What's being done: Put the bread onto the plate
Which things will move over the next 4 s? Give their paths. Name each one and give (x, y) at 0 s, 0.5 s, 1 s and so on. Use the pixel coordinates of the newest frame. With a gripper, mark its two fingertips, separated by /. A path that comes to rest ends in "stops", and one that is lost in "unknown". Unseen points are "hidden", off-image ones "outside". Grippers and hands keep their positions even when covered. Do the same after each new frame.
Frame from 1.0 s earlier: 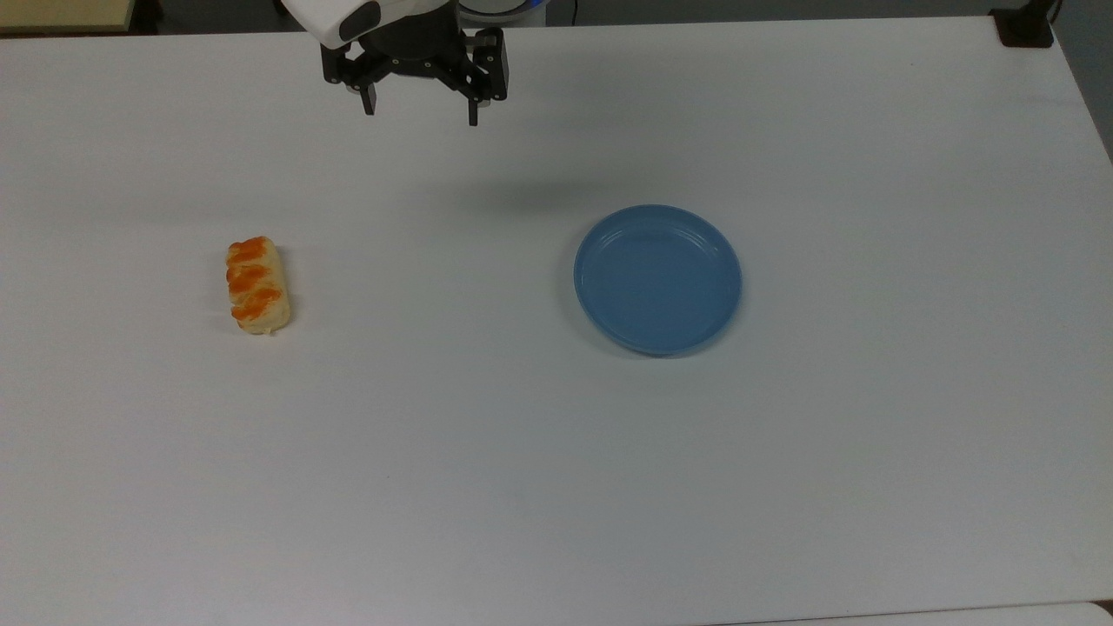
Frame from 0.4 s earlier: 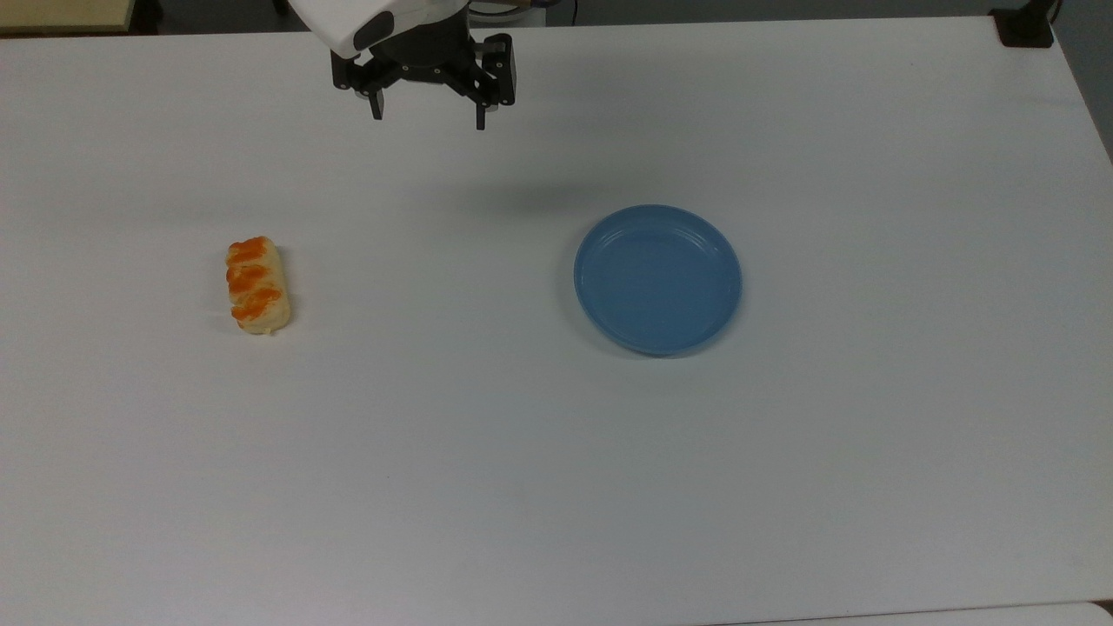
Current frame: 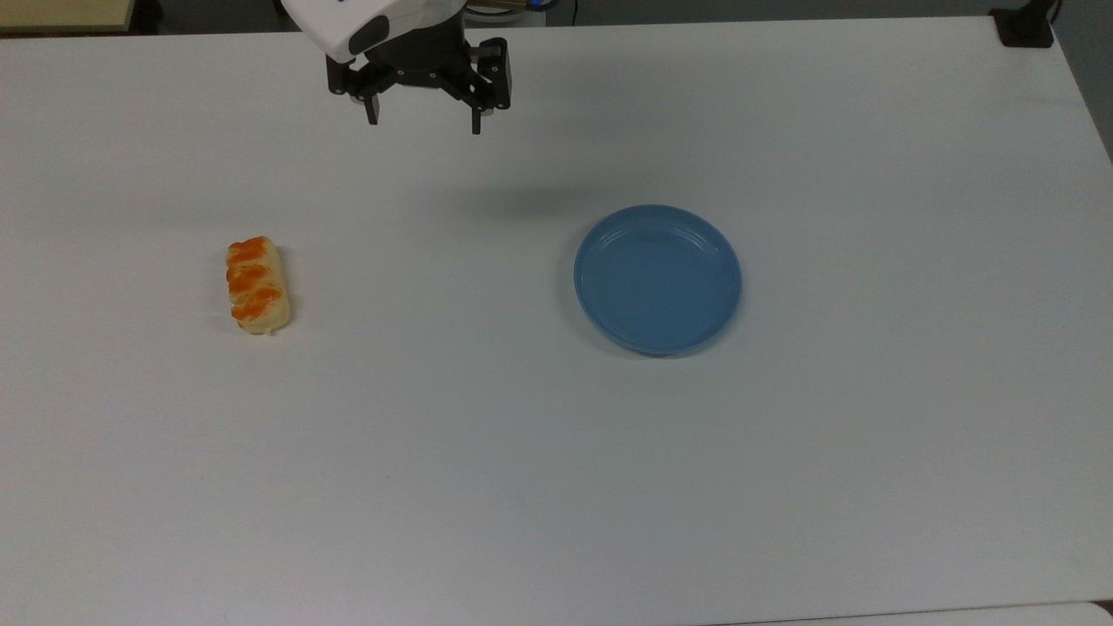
toasted bread: (257, 285) (257, 285) (257, 285) (261, 287) (324, 282) (479, 262) (600, 278) (661, 287) (661, 287)
black robot gripper: (374, 123)/(476, 134) (220, 178)/(323, 185) (212, 256)/(303, 259) (226, 287)/(300, 287) (296, 277)/(351, 277) (449, 259)/(508, 257) (567, 277)/(630, 276) (615, 274)/(691, 272) (603, 259)/(690, 257)

